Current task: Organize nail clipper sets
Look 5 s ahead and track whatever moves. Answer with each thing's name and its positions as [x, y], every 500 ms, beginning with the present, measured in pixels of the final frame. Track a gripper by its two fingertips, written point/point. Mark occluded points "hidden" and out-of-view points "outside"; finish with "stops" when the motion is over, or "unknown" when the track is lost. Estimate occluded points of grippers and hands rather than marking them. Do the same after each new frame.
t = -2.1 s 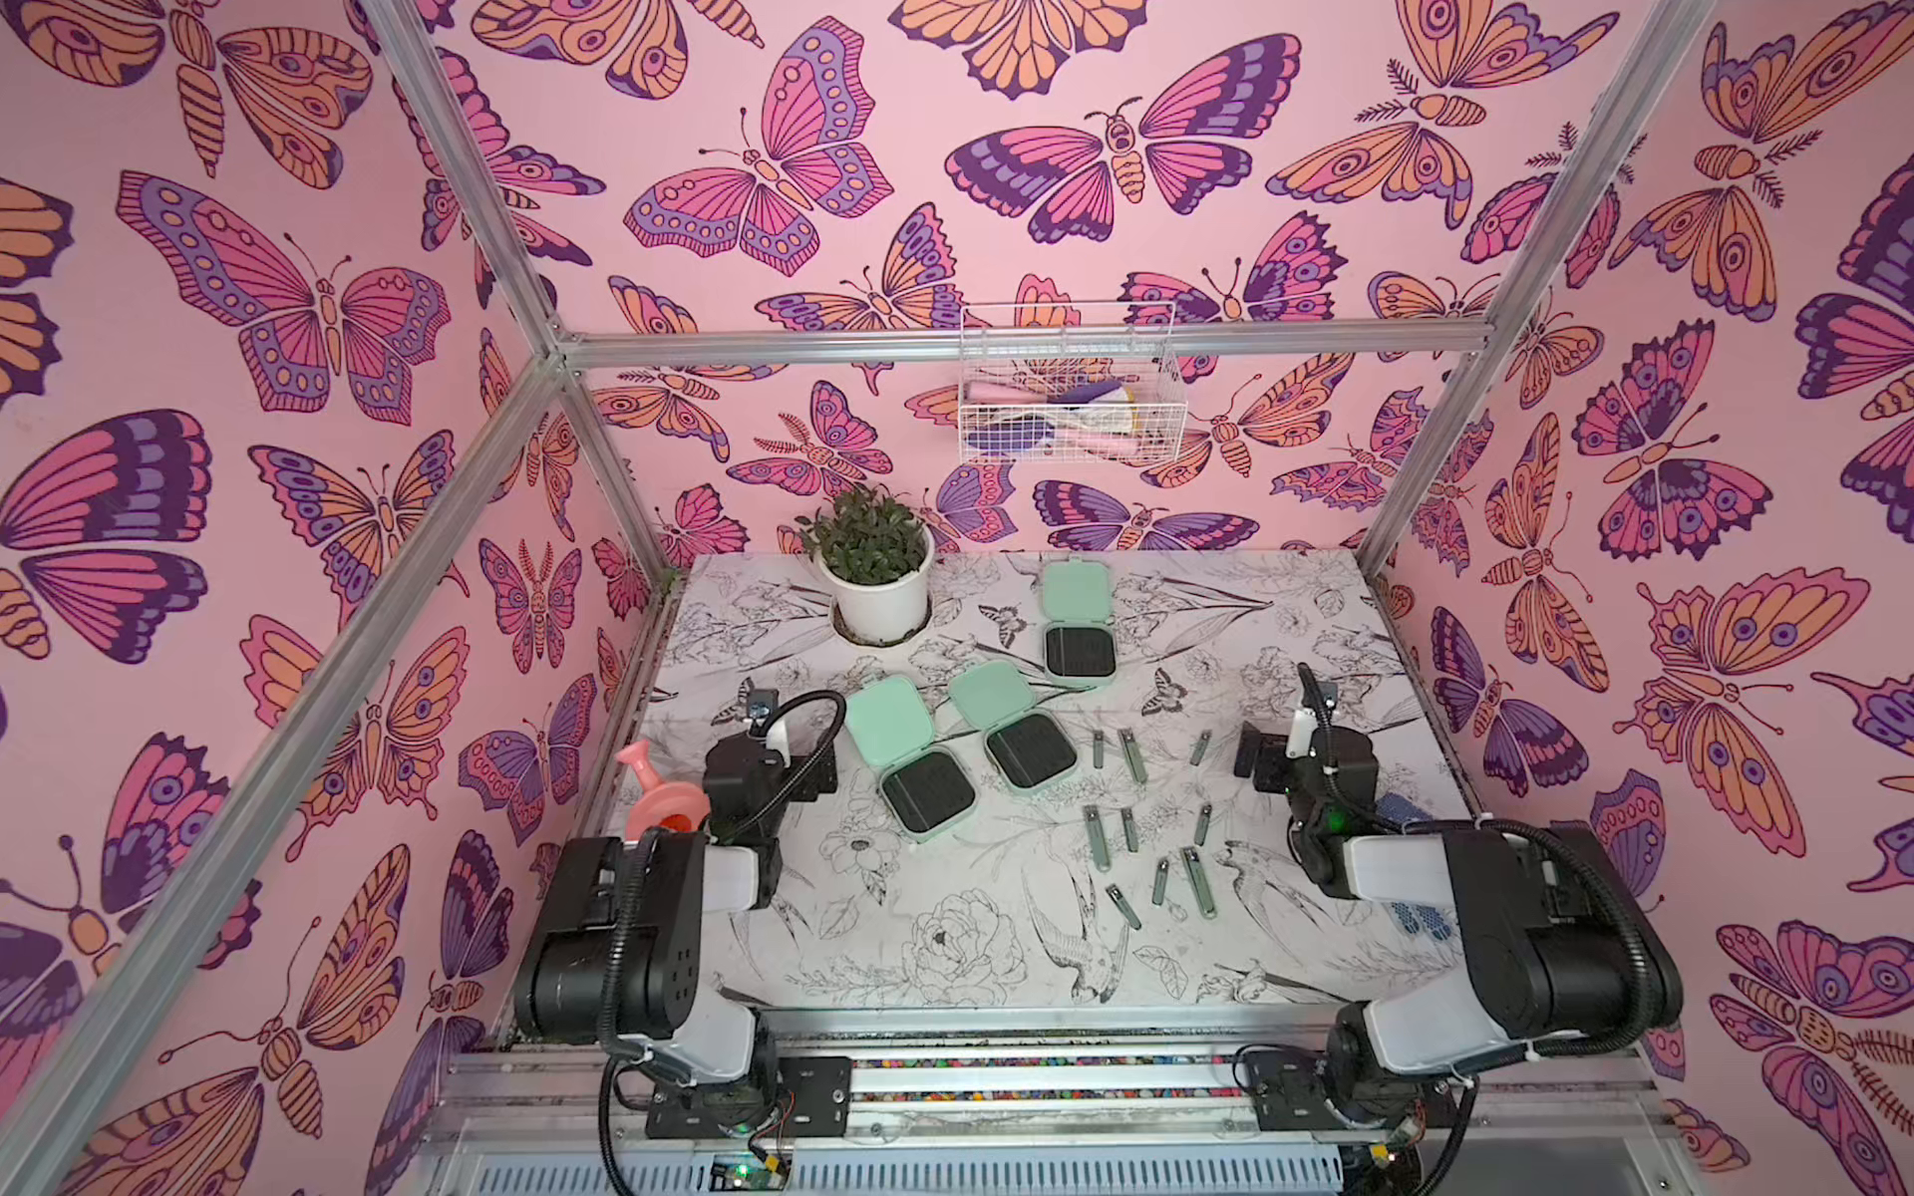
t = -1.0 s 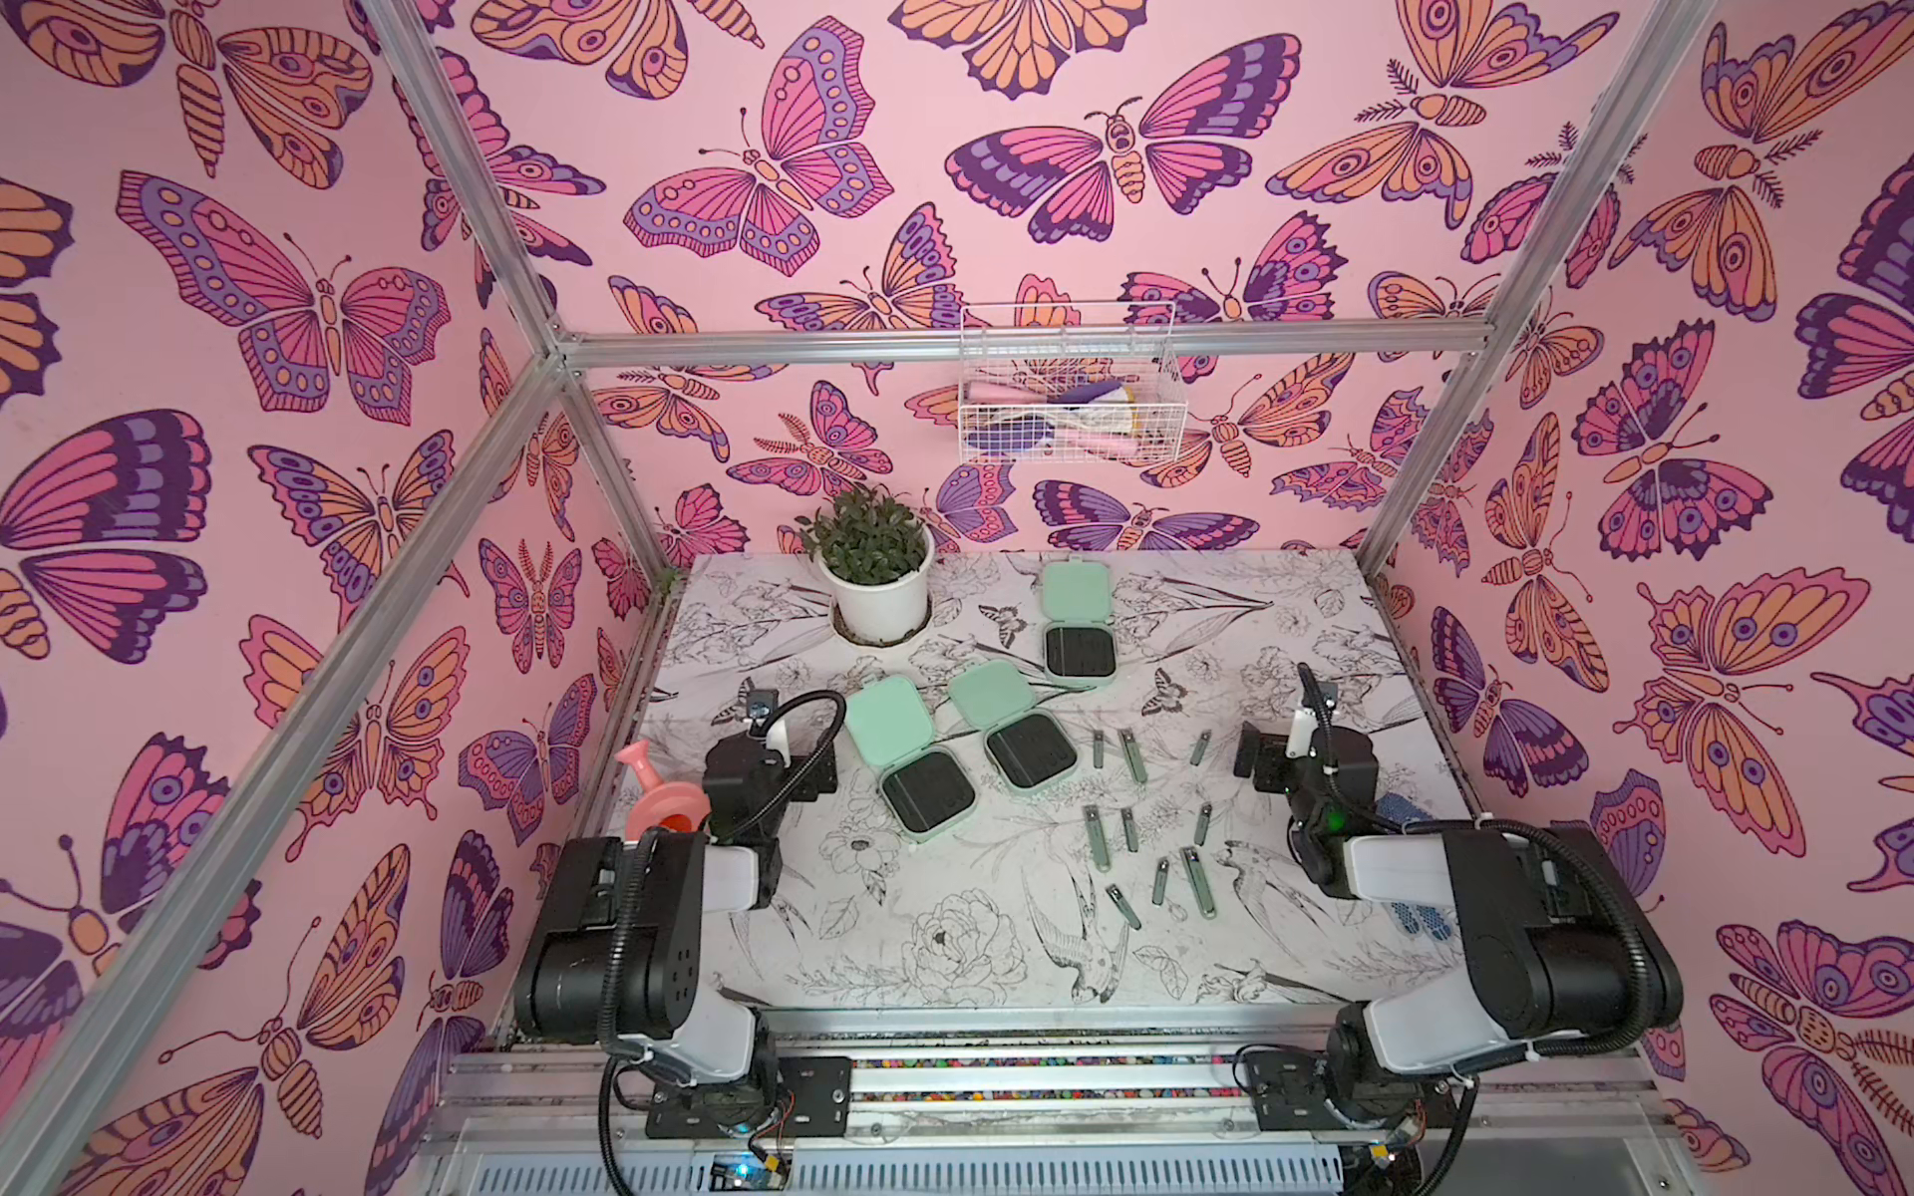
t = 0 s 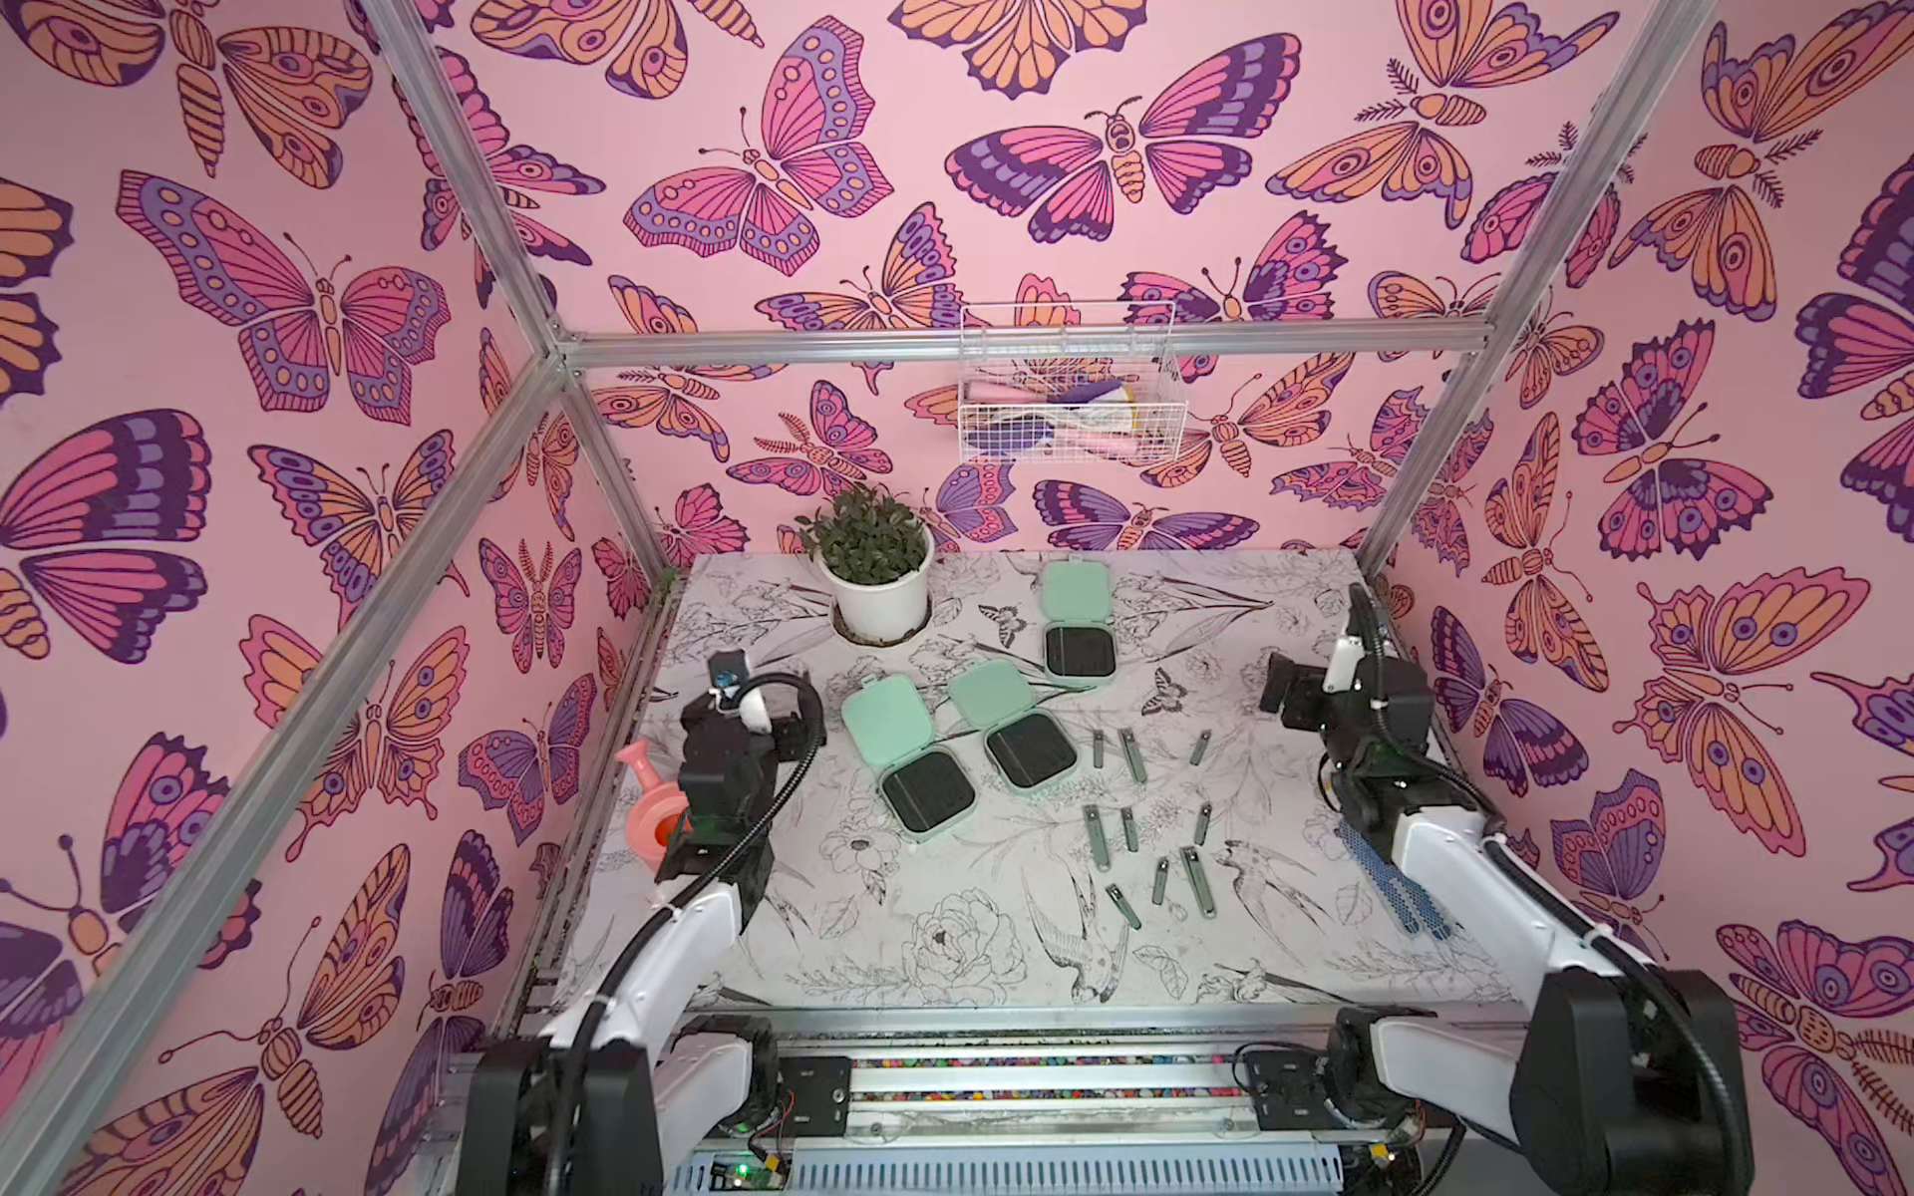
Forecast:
robot's left gripper: [721, 682]/[802, 673] [721, 671]/[802, 639] [802, 817]/[881, 793] [801, 818]/[870, 792] [810, 811]/[866, 788] [813, 813]/[868, 790] [815, 813]/[868, 790] [818, 813]/[867, 791] [816, 809]/[865, 787] [797, 828]/[844, 801] [788, 846]/[828, 816]
robot's right gripper: [1274, 657]/[1353, 667] [1278, 691]/[1356, 711] [1114, 794]/[1190, 788] [1057, 836]/[1116, 822] [1069, 832]/[1110, 825] [1077, 842]/[1111, 837] [1082, 839]/[1106, 836] [1088, 841]/[1101, 840] [1083, 835]/[1095, 833] [1016, 786]/[1028, 781] [935, 788]/[946, 782]

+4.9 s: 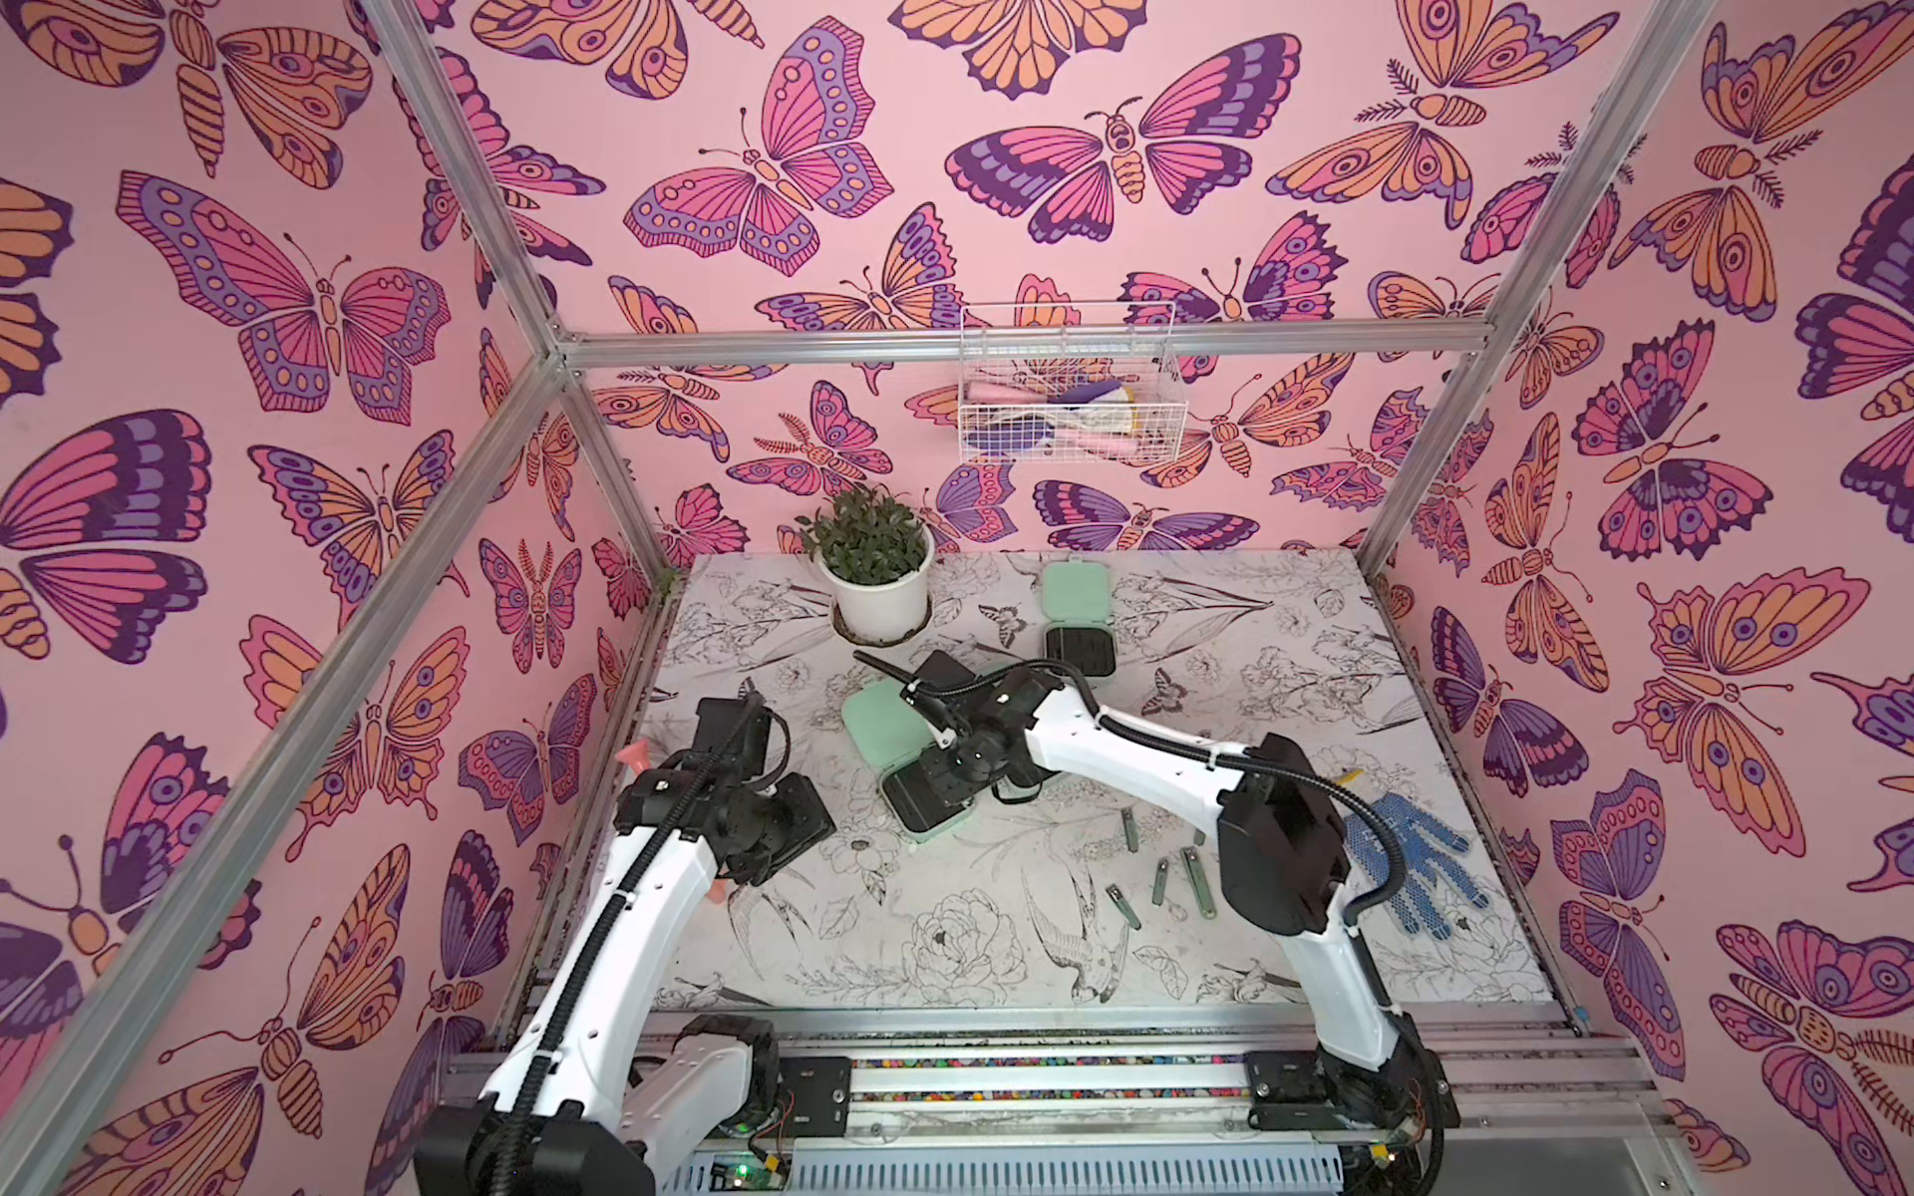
robot's right gripper: [945, 781]/[956, 775] [923, 799]/[933, 792] stops

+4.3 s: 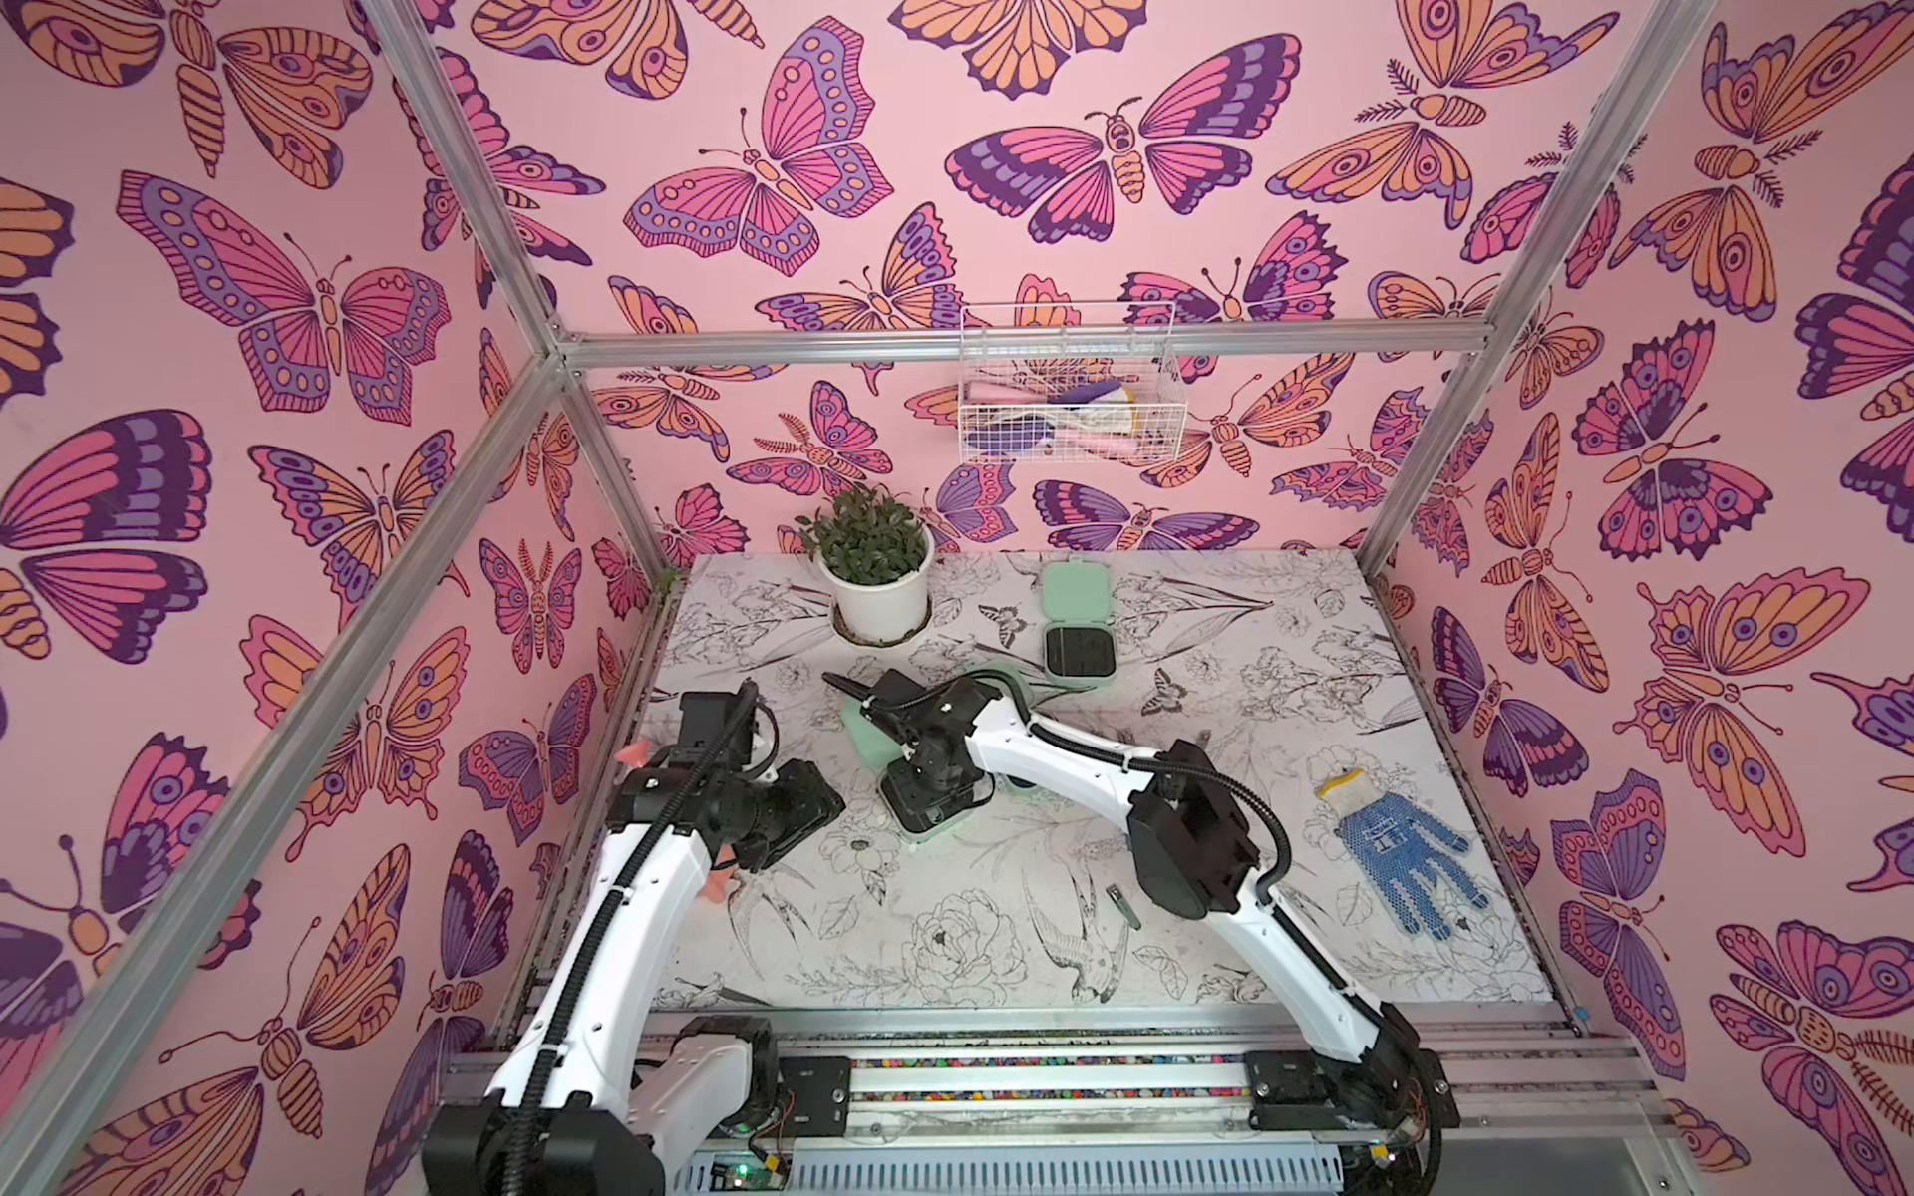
robot's left gripper: [804, 831]/[842, 803] [804, 826]/[842, 798] [805, 825]/[842, 799] [833, 838]/[854, 822] [848, 838]/[866, 825] [846, 837]/[864, 824] [844, 829]/[863, 813] [836, 826]/[866, 803] [831, 819]/[863, 796] [837, 806]/[866, 786] [839, 803]/[867, 784]
robot's right gripper: [913, 800]/[934, 790] [908, 802]/[936, 788] [909, 801]/[931, 791] [906, 798]/[927, 789] [910, 780]/[916, 778] [911, 791]/[912, 790] [914, 798]/[914, 798] [985, 742]/[999, 737] [1161, 786]/[1188, 786] [1183, 760]/[1211, 766] [1181, 742]/[1206, 749]

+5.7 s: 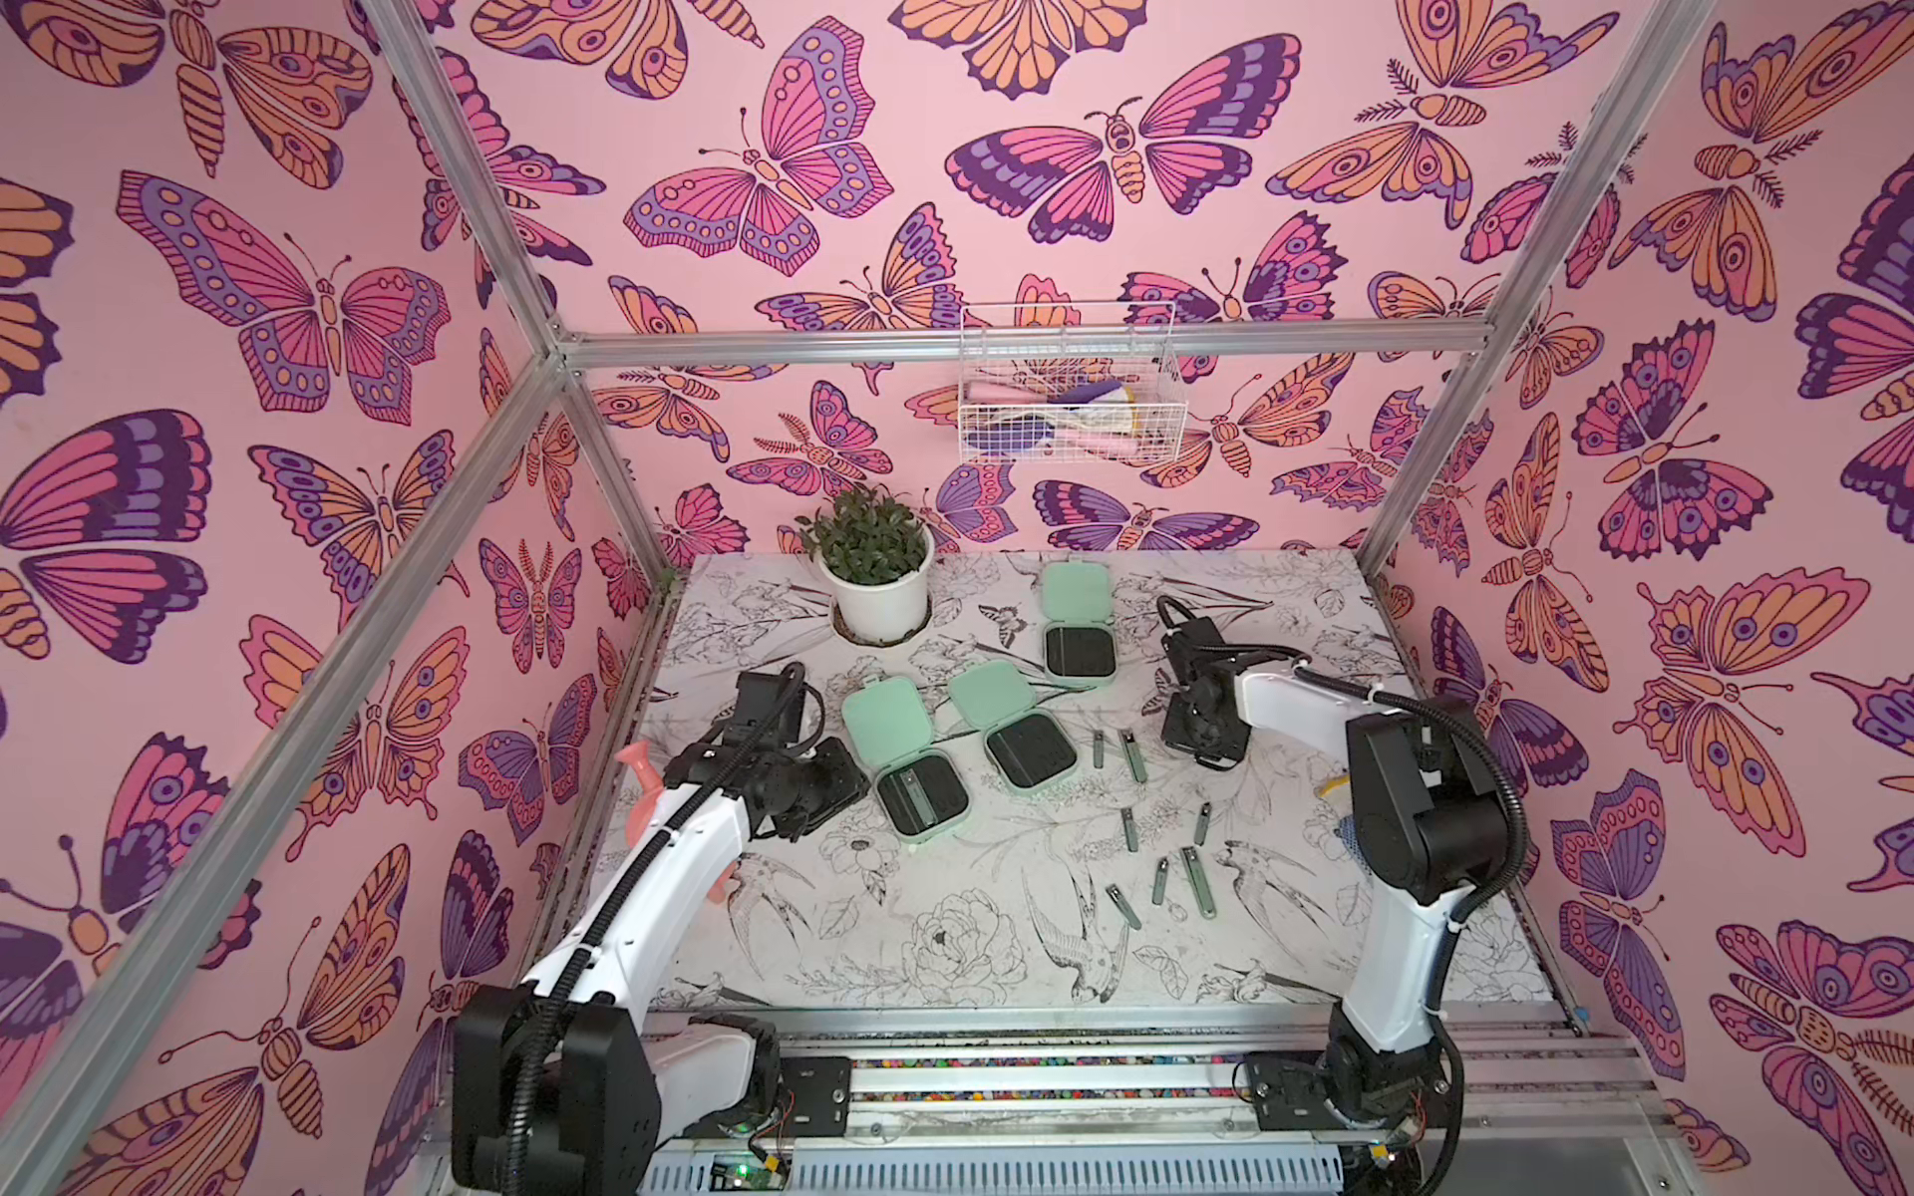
robot's right gripper: [1194, 744]/[1200, 746] [1222, 756]/[1226, 757] [1237, 766]/[1249, 766] [1232, 765]/[1245, 765] [1225, 761]/[1241, 761] [1225, 758]/[1235, 757] [1227, 751]/[1237, 751] [1232, 758]/[1239, 758] [1235, 757]/[1236, 757] [1210, 747]/[1210, 747] [1182, 752]/[1182, 752]

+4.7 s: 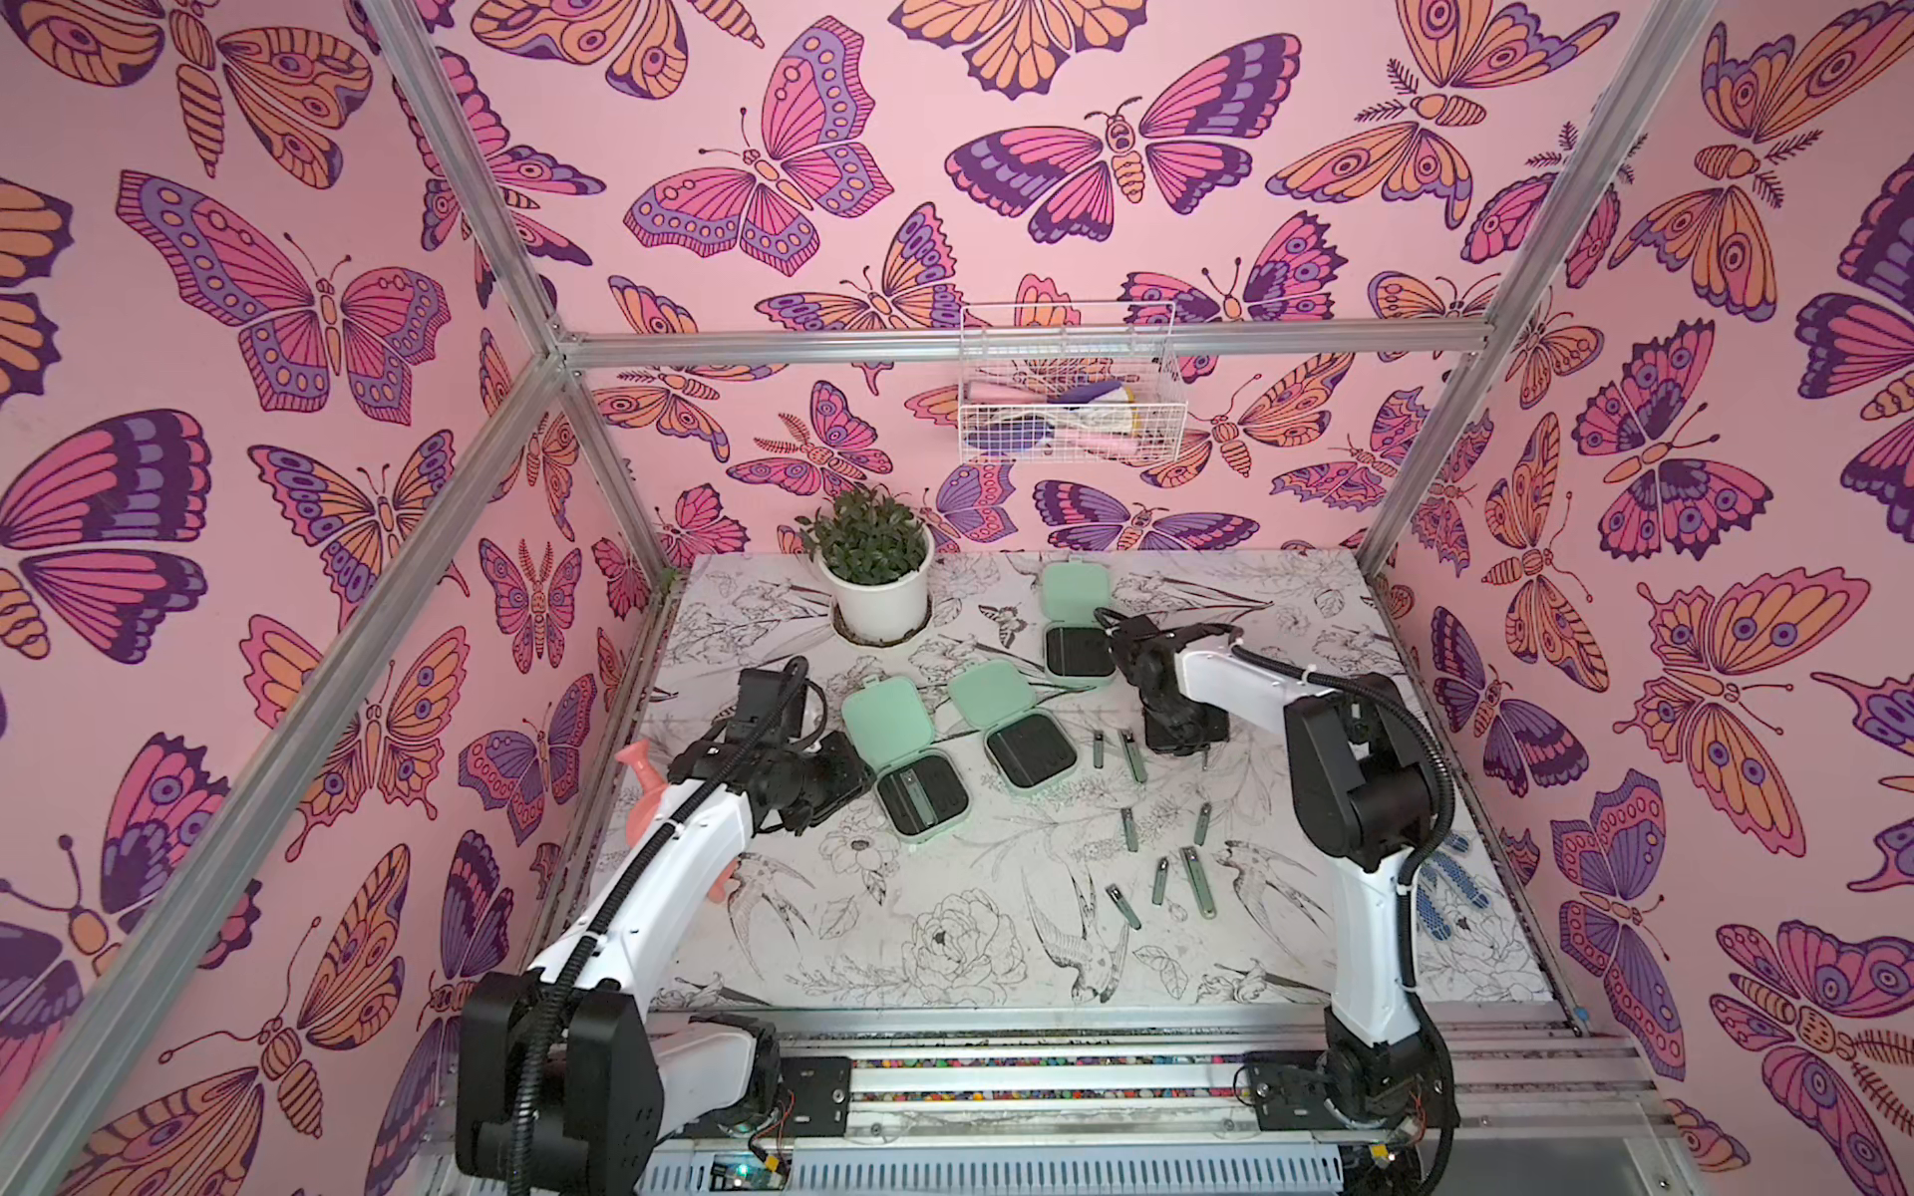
robot's left gripper: [849, 792]/[873, 775] [851, 793]/[876, 776] [855, 791]/[879, 774] [857, 791]/[882, 774] [869, 785]/[897, 768] [952, 755]/[985, 740] [984, 771]/[1013, 758] [970, 762]/[1000, 750] [976, 764]/[1006, 753] [966, 761]/[994, 750] [959, 760]/[987, 750]
robot's right gripper: [1199, 746]/[1199, 746] [1168, 765]/[1180, 764] [1167, 786]/[1188, 787] [1173, 787]/[1190, 788] [1186, 786]/[1188, 787] [1100, 783]/[1102, 782] [1153, 780]/[1155, 779] [1327, 787]/[1329, 786] [1341, 758]/[1343, 758] [1331, 724]/[1333, 723] [1329, 731]/[1342, 727]

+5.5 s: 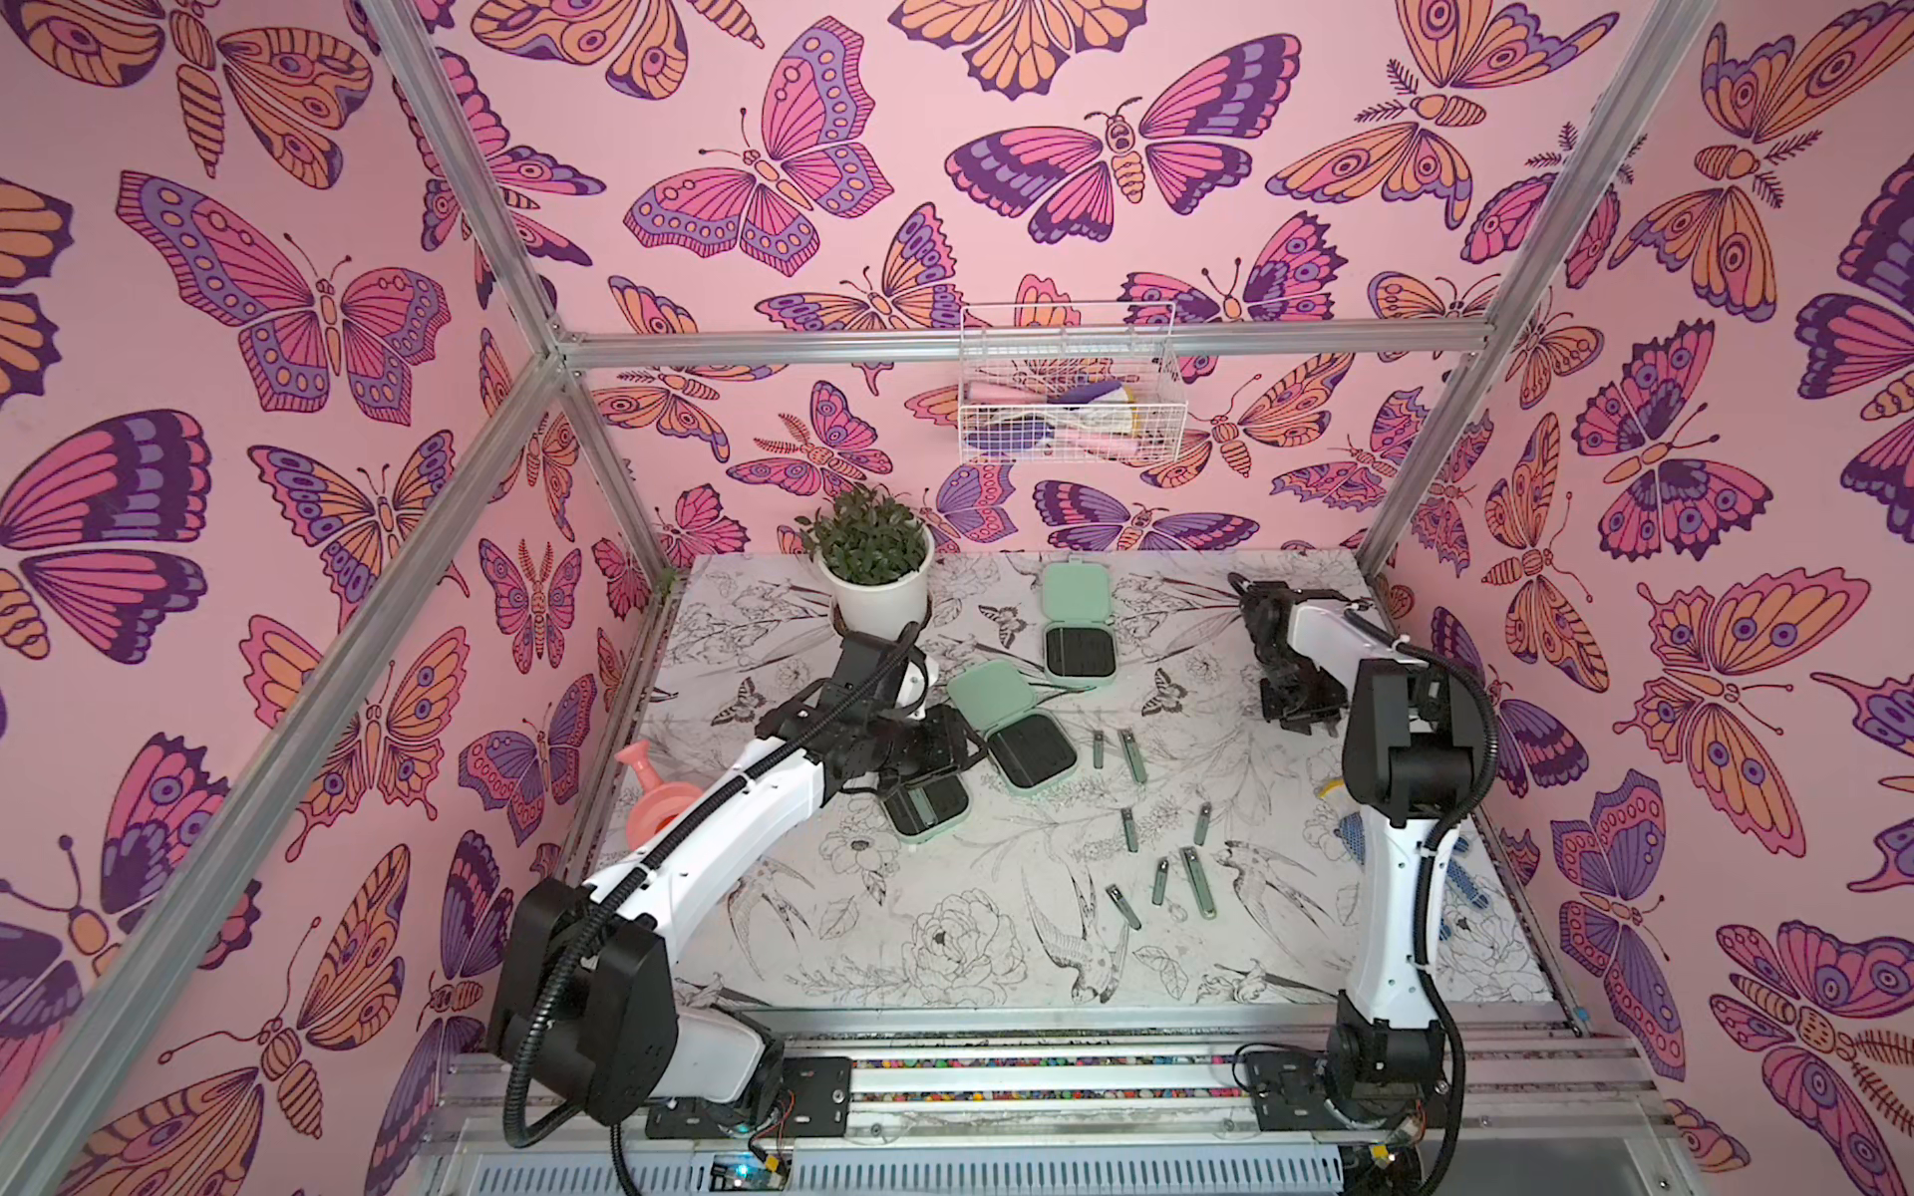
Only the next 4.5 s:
robot's left gripper: [959, 761]/[987, 750] [959, 763]/[986, 752] [958, 763]/[986, 752] [962, 765]/[990, 754] [962, 765]/[989, 755] [961, 765]/[989, 755] [956, 764]/[984, 754] [891, 750]/[921, 738] [819, 776]/[849, 758] [806, 783]/[835, 764]
robot's right gripper: [1307, 732]/[1329, 728] [1310, 715]/[1341, 718] [1310, 713]/[1341, 719] [1316, 718]/[1345, 724] [1322, 718]/[1336, 721] [1324, 718]/[1332, 720] [1326, 732]/[1333, 734] [1222, 701]/[1229, 701] [988, 728]/[994, 724] [944, 765]/[949, 760]

